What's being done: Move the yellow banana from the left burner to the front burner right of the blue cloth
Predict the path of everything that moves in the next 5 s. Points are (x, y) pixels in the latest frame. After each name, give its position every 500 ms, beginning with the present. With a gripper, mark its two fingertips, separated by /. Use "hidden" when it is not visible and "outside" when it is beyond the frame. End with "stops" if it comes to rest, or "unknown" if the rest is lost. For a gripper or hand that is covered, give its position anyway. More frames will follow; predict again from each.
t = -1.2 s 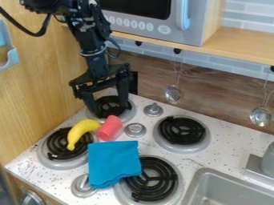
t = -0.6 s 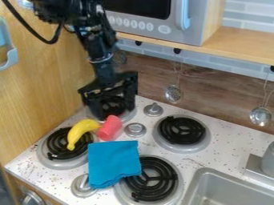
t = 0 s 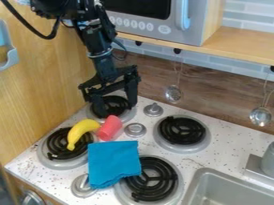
yellow banana: (81, 131) (81, 131) (81, 131) (78, 131) (75, 130) (72, 129) (70, 120) (92, 114) (124, 124) (147, 152) (155, 163)
black robot gripper: (103, 117)/(133, 106) (85, 113)/(113, 110) (78, 118)/(104, 121) (72, 122)/(97, 127) (68, 127)/(90, 129) (63, 131)/(83, 132) (61, 125)/(80, 124) (82, 118)/(102, 117) (114, 129)/(136, 129) (137, 157)/(158, 158) (144, 172)/(165, 171)

